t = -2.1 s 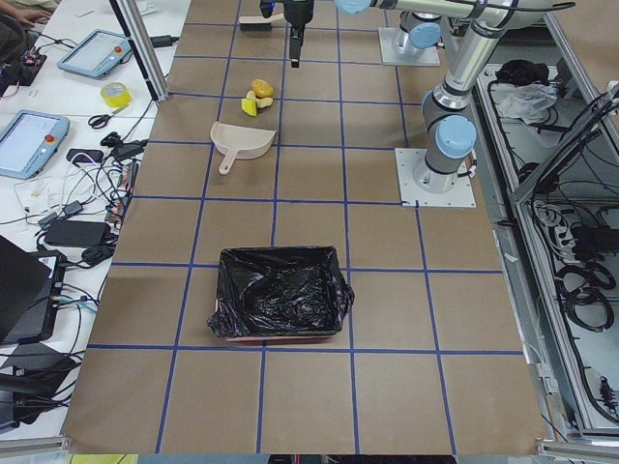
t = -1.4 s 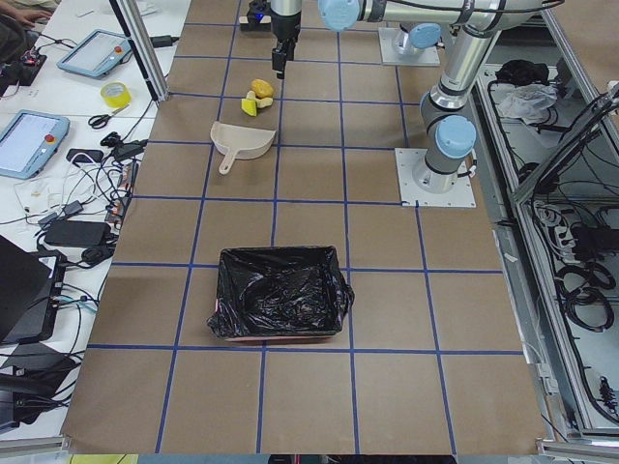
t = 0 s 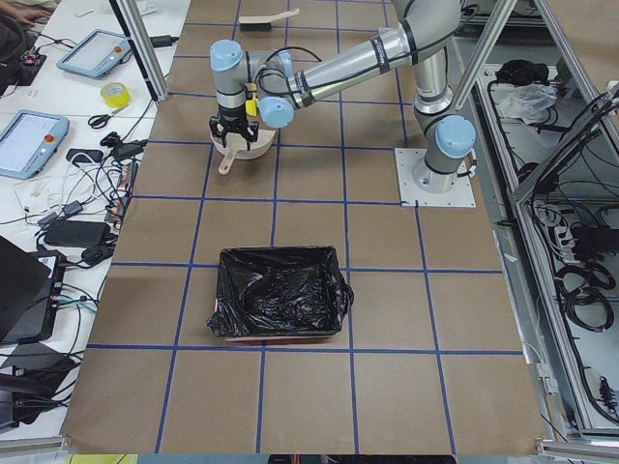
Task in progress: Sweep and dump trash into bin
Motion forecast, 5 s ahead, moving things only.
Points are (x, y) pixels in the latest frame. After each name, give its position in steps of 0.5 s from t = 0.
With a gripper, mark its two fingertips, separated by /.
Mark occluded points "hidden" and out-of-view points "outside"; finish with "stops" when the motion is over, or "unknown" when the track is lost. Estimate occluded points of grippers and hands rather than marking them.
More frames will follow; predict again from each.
hand brush with black bristles: (263, 21) (263, 21) (263, 21) (263, 22) (263, 23) (263, 24) (263, 22) (262, 20) (265, 27) (272, 43) (279, 59)
robot's left gripper: (226, 147)/(248, 150) (222, 157)/(243, 159) (221, 162)/(242, 163) (223, 163)/(240, 164) (227, 163)/(236, 163) stops
robot's right gripper: outside (283, 17)/(279, 5) (287, 26)/(283, 16) (290, 24)/(288, 19) (290, 22)/(288, 17) (289, 22)/(288, 17) (288, 19)/(287, 16) (288, 17)/(288, 14) (291, 25)/(291, 22) (295, 44)/(296, 40) (304, 65)/(306, 61)

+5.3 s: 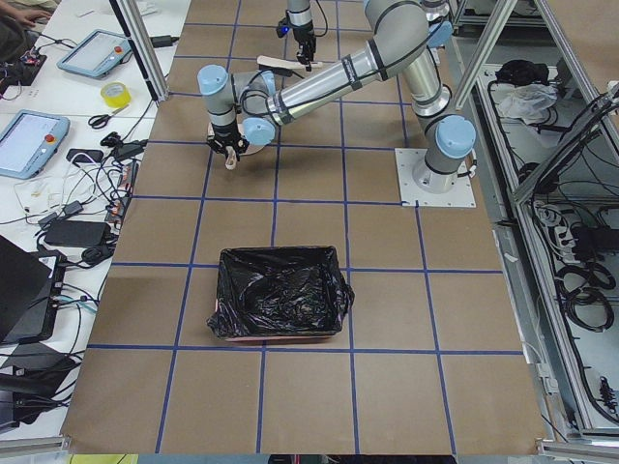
hand brush with black bristles: (282, 67) (279, 77) (275, 87) (269, 94) (263, 102) (260, 108) (261, 109) (259, 100) (258, 91) (254, 74) (246, 45)
robot's right gripper: (309, 73)/(311, 69) (309, 83)/(311, 80) (303, 92)/(306, 88) (293, 97)/(295, 93) (287, 108)/(289, 104) (284, 119)/(285, 116) (284, 123)/(284, 120) (287, 116)/(287, 112) (286, 108)/(286, 103) (277, 79)/(278, 75) (275, 48)/(276, 45)

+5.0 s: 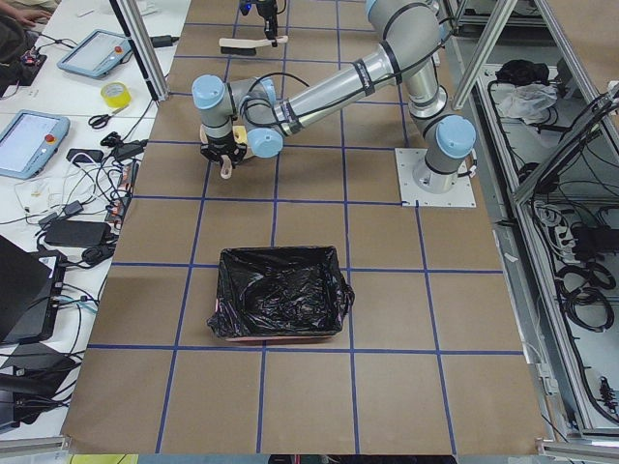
beige dustpan: (234, 142) (246, 170) (257, 199) (269, 228) (280, 257) (291, 285) (295, 287) (298, 289) (302, 293) (307, 298) (311, 303)
hand brush with black bristles: (246, 45) (250, 34) (253, 23) (257, 18) (259, 18) (262, 18) stops
yellow sponge piece: hidden hidden (270, 217) (275, 232) (285, 261) (294, 290) (296, 289) (299, 288) (301, 289) (304, 291) (307, 293)
pale curved bread piece: (238, 138) (252, 165) (265, 191) (277, 218) (288, 246) (299, 274) (301, 272) (304, 271) (307, 271) (311, 271) (314, 271)
robot's left gripper: (224, 167)/(233, 166) (226, 188)/(236, 188) (239, 226)/(251, 226) (255, 273)/(268, 274) (260, 313)/(273, 315) (266, 324)/(279, 326) (265, 330)/(279, 332) (265, 320)/(279, 321) (275, 314)/(288, 316) (278, 315)/(292, 318) (284, 324)/(299, 327)
robot's right gripper: (274, 50)/(275, 46) (280, 25)/(281, 22) (280, 19)/(281, 16) (284, 20)/(284, 17) (288, 22)/(288, 19) (288, 19)/(288, 17) (289, 21)/(289, 18) (289, 21)/(289, 18) (289, 22)/(289, 18) (288, 22)/(289, 18) (283, 11)/(283, 2)

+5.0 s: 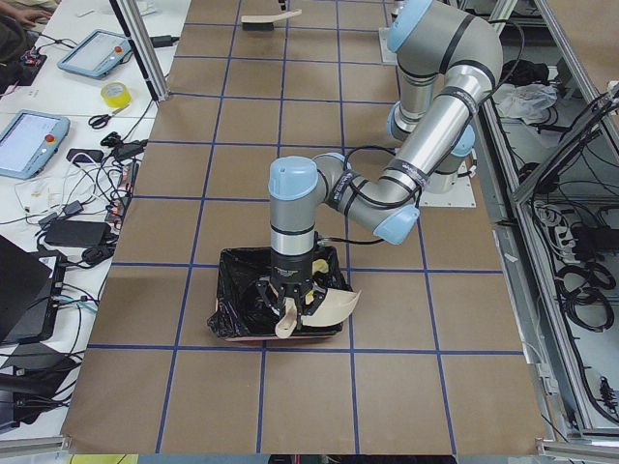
beige dustpan: (311, 304) (307, 294) (306, 286) (307, 280) (305, 270) (303, 260) (292, 223) (278, 177) (263, 131) (254, 131) (247, 133)
yellow sponge piece: (307, 294) (305, 280) (302, 270) (299, 271) (298, 283) (296, 296) stops
robot's left gripper: (284, 324)/(299, 327) (274, 306)/(288, 309) (275, 287)/(290, 290) (282, 278)/(296, 281) (287, 270)/(301, 273) (279, 260)/(293, 264) (268, 225)/(281, 230) (251, 168)/(263, 171) (252, 149)/(263, 150) (244, 152)/(254, 152) (240, 154)/(249, 153)
robot's right gripper: (283, 12)/(283, 4) outside outside outside outside outside stops

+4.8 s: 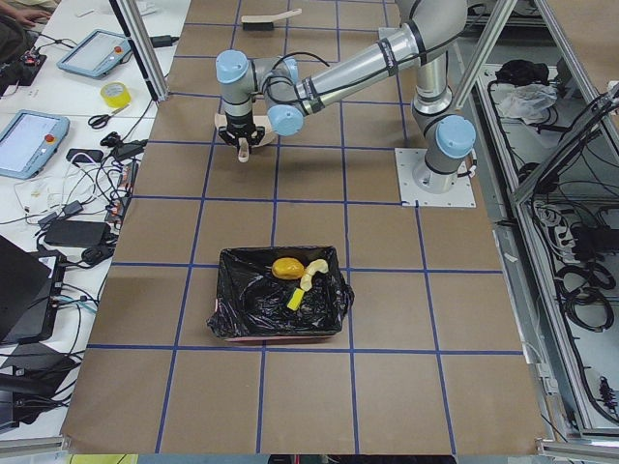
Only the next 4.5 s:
beige dustpan: (248, 131) (246, 137) (244, 142) (244, 145) stops
robot's left gripper: (240, 152)/(250, 152) (236, 158)/(246, 158) (233, 162)/(243, 162) (233, 164)/(243, 164) (228, 158)/(245, 158) (225, 116)/(245, 114) (246, 77)/(268, 67) (267, 63)/(285, 48) (267, 63)/(277, 45) (271, 63)/(279, 44)

